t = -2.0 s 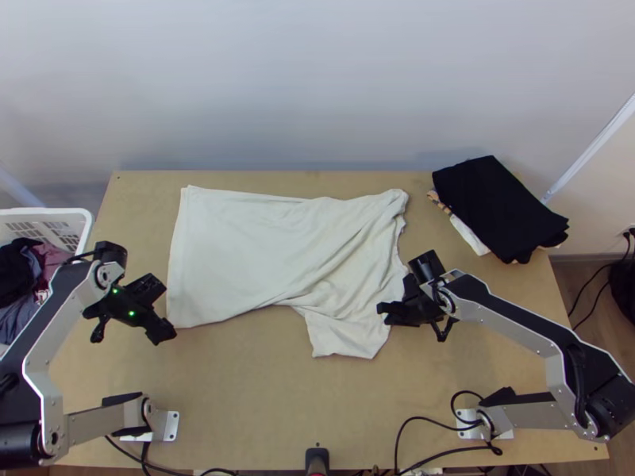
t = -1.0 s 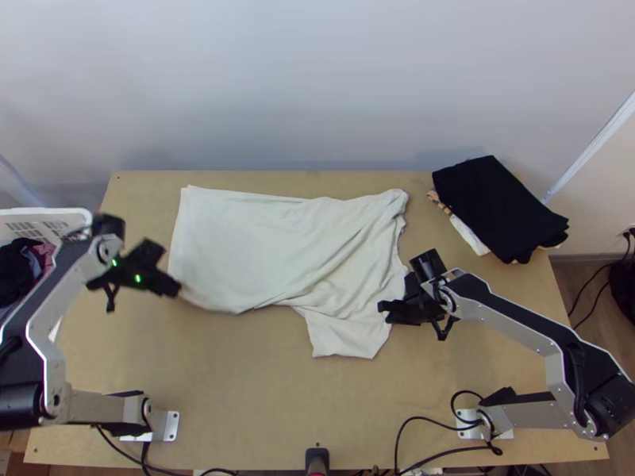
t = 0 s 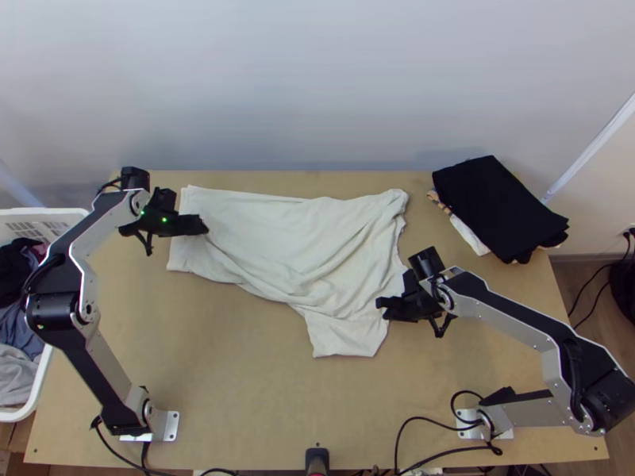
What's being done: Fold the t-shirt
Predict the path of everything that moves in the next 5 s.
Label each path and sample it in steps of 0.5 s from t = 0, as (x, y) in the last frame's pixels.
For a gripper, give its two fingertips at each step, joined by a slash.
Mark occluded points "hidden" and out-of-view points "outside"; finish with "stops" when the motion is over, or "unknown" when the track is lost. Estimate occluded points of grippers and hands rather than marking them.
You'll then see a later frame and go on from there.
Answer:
white t-shirt: (302, 255) (302, 255) (302, 255) (302, 255) (302, 255) (302, 255) (302, 255) (298, 249) (280, 220) (264, 178) (264, 160)
robot's left gripper: (200, 229)/(200, 229) (166, 237)/(166, 237) (175, 253)/(175, 253) (181, 255)/(181, 255) (185, 259)/(185, 259) (185, 254)/(185, 254) (186, 254)/(186, 254) (185, 245)/(185, 245) (146, 193)/(146, 193) (68, 132)/(93, 120) (21, 74)/(52, 60)
robot's right gripper: (385, 315)/(385, 315) (384, 314)/(384, 314) (383, 312)/(383, 312) (383, 312)/(383, 312) (383, 312)/(383, 312) (383, 312)/(383, 312) (383, 312)/(383, 312) (383, 312)/(383, 312) (410, 248)/(410, 248) (447, 133)/(447, 133) (485, 25)/(485, 25)

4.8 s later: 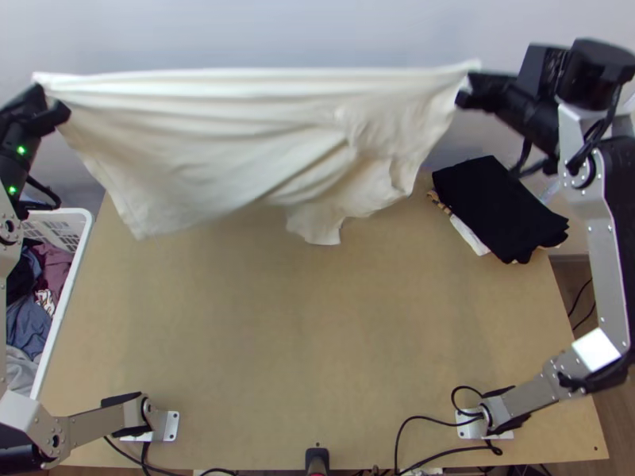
white t-shirt: (256, 143) (275, 187) (294, 231) (297, 308) (299, 317) (301, 305) (303, 293) stops
robot's left gripper: (18, 88)/(62, 68) (6, 81)/(51, 57) outside (99, 234)/(141, 228) (172, 242)/(172, 242) (177, 202)/(206, 193) (171, 185)/(171, 185) (155, 256)/(155, 256) (159, 305)/(159, 305) (173, 323)/(173, 323) (178, 319)/(178, 319)
robot's right gripper: (473, 61)/(473, 61) (510, 24)/(510, 24) outside (462, 214)/(462, 214) (414, 221)/(414, 221) (407, 207)/(407, 207) (405, 206)/(405, 206) stops

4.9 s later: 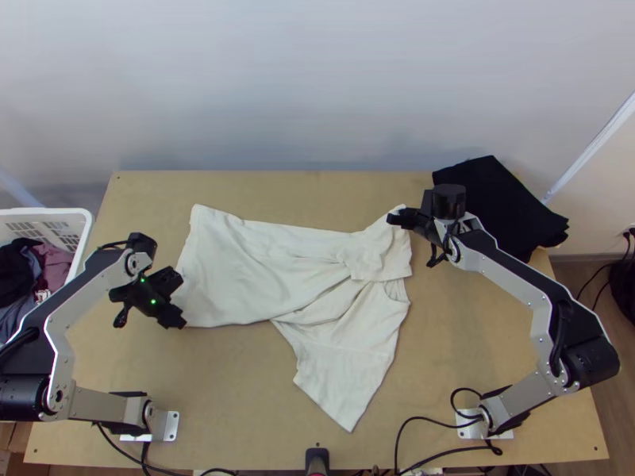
white t-shirt: (303, 293) (308, 290) (312, 289) stops
robot's left gripper: (177, 321)/(177, 321) (175, 256)/(175, 256) (194, 204)/(194, 204) (202, 189)/(233, 192) (203, 181)/(203, 181) (179, 241)/(179, 241) (189, 244)/(189, 244) (192, 241)/(192, 241) (193, 244)/(193, 244) (182, 240)/(182, 240) (168, 235)/(194, 239)
robot's right gripper: (402, 207)/(402, 207) (401, 208)/(401, 208) (401, 210)/(401, 210) (400, 211)/(400, 211) (401, 213)/(401, 213) (398, 217)/(398, 217) (398, 218)/(398, 218) (398, 218)/(398, 218) (409, 235)/(409, 235) (423, 270)/(423, 270) (409, 336)/(409, 336)

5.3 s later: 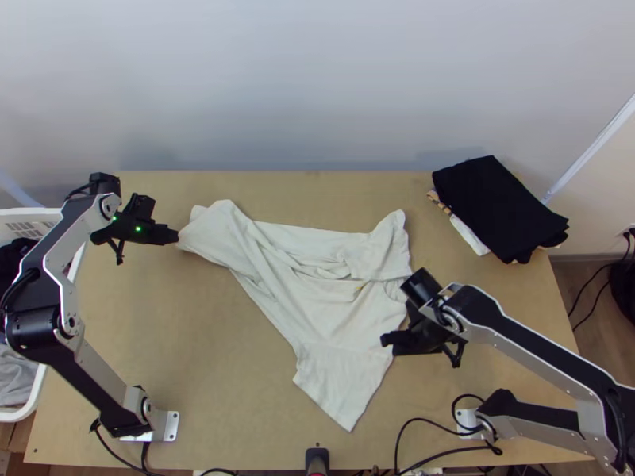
white t-shirt: (315, 289) (315, 289) (303, 253) (291, 217) (281, 162) (287, 100) (321, 155) (326, 298) (292, 348) (300, 322) (297, 280)
robot's left gripper: (166, 235)/(192, 239) (165, 234)/(191, 238) (164, 234)/(190, 236) (124, 176)/(158, 170) (63, 118)/(104, 101) (6, 40)/(61, 20) outside outside/(2, 167) (127, 252)/(154, 247) (142, 234)/(175, 224) (164, 196)/(164, 196)
robot's right gripper: (399, 351)/(399, 351) (390, 354)/(390, 354) (384, 352)/(384, 352) (400, 254)/(400, 254) (454, 110)/(454, 110) (514, 18)/(514, 18) outside outside (432, 248)/(432, 248) (421, 220)/(421, 220) (412, 191)/(412, 191)

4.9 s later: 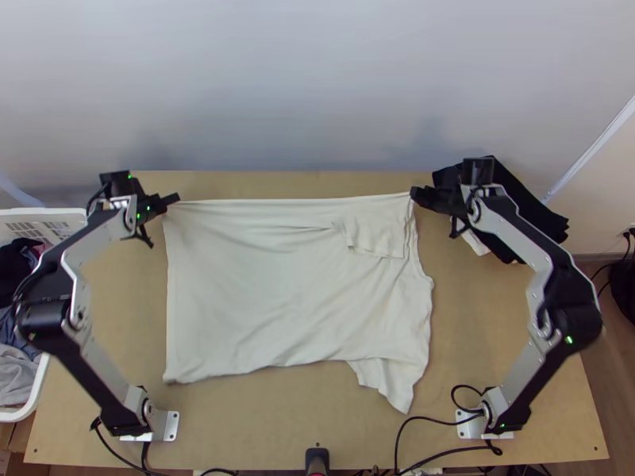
white t-shirt: (298, 284) (295, 266) (295, 271) (295, 276) (295, 280) stops
robot's left gripper: (147, 204)/(177, 193) (162, 188)/(181, 180) (163, 201)/(188, 185) (168, 199)/(168, 199) (156, 231)/(182, 212) (173, 245)/(173, 245) (140, 230)/(140, 230) (131, 227)/(131, 227) (130, 233)/(130, 233) (149, 303)/(149, 303) (152, 345)/(152, 345)
robot's right gripper: (414, 192)/(414, 192) (409, 181)/(409, 181) (409, 197)/(409, 197) (412, 210)/(412, 210) (415, 226)/(415, 226) (426, 234)/(426, 234) (435, 267)/(435, 267) (423, 330)/(423, 330) (415, 328)/(415, 328) stops

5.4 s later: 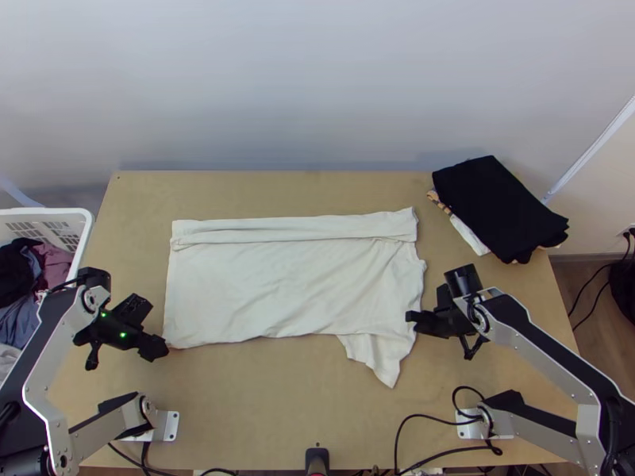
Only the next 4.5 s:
white t-shirt: (296, 282) (296, 282) (299, 278) (304, 274) (301, 262) (294, 249) stops
robot's left gripper: (159, 346)/(159, 346) (168, 343)/(168, 343) (155, 338)/(155, 338) (163, 302)/(163, 302) (145, 262)/(175, 268) (140, 227)/(170, 229) (160, 224)/(169, 223) (173, 226)/(173, 226) (153, 228)/(153, 228) (165, 245)/(165, 245)
robot's right gripper: (414, 326)/(414, 326) (413, 326)/(413, 326) (426, 324)/(426, 324) (421, 292)/(421, 292) (422, 254)/(422, 254) (417, 216)/(417, 216) (407, 206)/(407, 206) (408, 209)/(408, 209) (416, 173)/(416, 173) (409, 171)/(409, 171)

